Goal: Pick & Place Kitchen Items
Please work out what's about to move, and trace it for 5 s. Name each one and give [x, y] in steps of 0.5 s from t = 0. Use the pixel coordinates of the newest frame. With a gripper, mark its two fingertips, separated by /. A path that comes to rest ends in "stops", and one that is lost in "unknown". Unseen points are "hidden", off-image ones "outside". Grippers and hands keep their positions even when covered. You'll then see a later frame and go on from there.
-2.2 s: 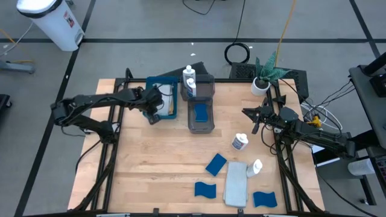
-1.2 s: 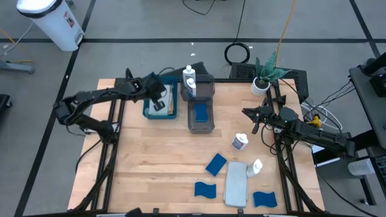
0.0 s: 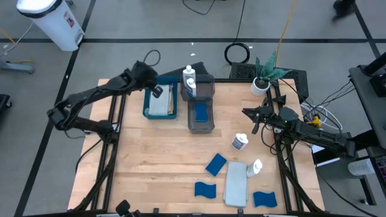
robot's left gripper: [157, 81]/[158, 81] [164, 84]/[165, 85] [165, 92]/[165, 93] [154, 74]/[155, 74] [150, 77]/[151, 78] [157, 91]/[158, 92] [155, 83]/[156, 83] [154, 78]/[155, 79] [161, 99]/[162, 100] [164, 93]/[165, 94] [155, 91]/[156, 92]

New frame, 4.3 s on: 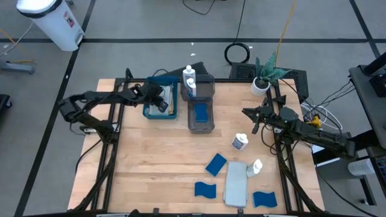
white cleaner bottle: [254, 169] [254, 169] [254, 169] [254, 169] [254, 169] [254, 169] [254, 169] [254, 169] [252, 169] [243, 168] [237, 167]
robot's left gripper: [163, 99]/[163, 100] [161, 88]/[162, 89] [151, 100]/[151, 101] [152, 115]/[152, 117] [152, 119]/[152, 120] [152, 117]/[152, 119] [152, 117]/[152, 118] [152, 116]/[152, 117] [152, 116]/[152, 117] [151, 113]/[152, 114] [151, 112]/[151, 113]
robot's right gripper: [243, 110]/[244, 109] [243, 110]/[244, 109] [243, 110]/[244, 109] [243, 110]/[244, 109] [252, 104]/[252, 103] [260, 100]/[260, 99] [254, 126]/[249, 113] [243, 137]/[243, 124] [250, 144]/[252, 134] [243, 150]/[244, 141] [235, 145]/[237, 137]

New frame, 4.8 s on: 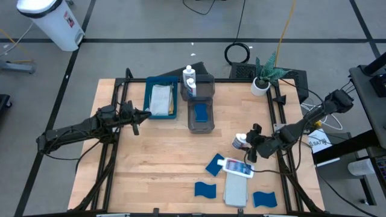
white cleaner bottle: [239, 142] [238, 137] [237, 132] [233, 130] [227, 129] [223, 128] [223, 128] [223, 128] [223, 128] [216, 114] [209, 97]
robot's left gripper: [151, 113]/[152, 114] [151, 112]/[151, 113] [150, 107]/[150, 108] [165, 100]/[165, 110] [206, 107]/[204, 121] [224, 117]/[221, 132] [227, 116]/[225, 131] [228, 119]/[227, 128] [228, 121]/[228, 126] [224, 114]/[223, 119] [206, 73]/[209, 79]
robot's right gripper: [238, 147]/[240, 138] [236, 142]/[237, 136] [232, 132]/[233, 129] [222, 131]/[222, 127] [218, 130]/[219, 127] [218, 130]/[219, 127] [218, 130]/[219, 127] [219, 130]/[219, 127] [219, 130]/[219, 127] [220, 135]/[222, 123] [223, 133]/[226, 120]

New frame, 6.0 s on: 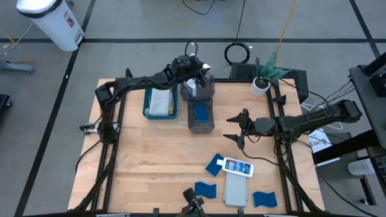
white cleaner bottle: [236, 167] [236, 167] [236, 167] [236, 167] [236, 167] [236, 167] [236, 167] [236, 167] [236, 167] [238, 166] [238, 157]
robot's left gripper: [206, 64]/[209, 68] [204, 66]/[207, 69] [203, 69]/[206, 72] [202, 69]/[205, 72] [199, 65]/[205, 72] [192, 64]/[199, 75] [181, 89]/[185, 100] [179, 95]/[183, 105] stops
robot's right gripper: [224, 132]/[226, 119] [224, 131]/[227, 118] [224, 131]/[227, 118] [224, 131]/[227, 118] [224, 131]/[227, 118] [224, 131]/[227, 118] [224, 131]/[227, 120] [231, 163]/[231, 149] [238, 177]/[239, 163] [242, 172]/[244, 161] [241, 167]/[243, 155]

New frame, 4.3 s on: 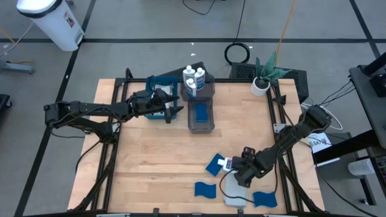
white cleaner bottle: [236, 167] [241, 163] [233, 148] [226, 122] [224, 111] [220, 105] [213, 100] [206, 95] [202, 86] [198, 84] [201, 84]
robot's left gripper: [180, 97]/[184, 106] [180, 97]/[184, 107] [181, 100]/[184, 108] [191, 100]/[193, 112] [212, 94]/[215, 107] [211, 90]/[215, 100] [212, 93]/[214, 97] [202, 84]/[204, 88] [197, 73]/[199, 77] [194, 71]/[196, 75] [201, 67]/[203, 71]
robot's right gripper: [239, 173]/[241, 161] [243, 170]/[245, 159] [234, 156]/[236, 145] [222, 123]/[229, 113] [218, 109]/[227, 100] [218, 107]/[227, 98] [214, 108]/[223, 98] [219, 114]/[230, 103] [222, 118]/[232, 107] [224, 114]/[235, 104] [219, 123]/[225, 110]

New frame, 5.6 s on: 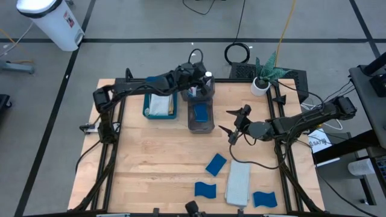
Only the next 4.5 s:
folded light grey cloth: [238, 183] [238, 183] [238, 183] [238, 183] [238, 183] [238, 183] [238, 183] [240, 180] [241, 177] [242, 160]
robot's left gripper: [208, 72]/[210, 76] [207, 75]/[210, 78] [206, 75]/[211, 81] [199, 69]/[206, 79] [190, 89]/[194, 101] [186, 100]/[191, 110] [188, 99]/[192, 109] stops
robot's right gripper: [220, 123]/[227, 110] [220, 123]/[227, 110] [220, 123]/[227, 110] [220, 123]/[227, 110] [221, 137]/[224, 124] [238, 160]/[239, 150] [243, 170]/[243, 163] [247, 169]/[247, 165] [246, 165]/[246, 165] [247, 139]/[247, 139]

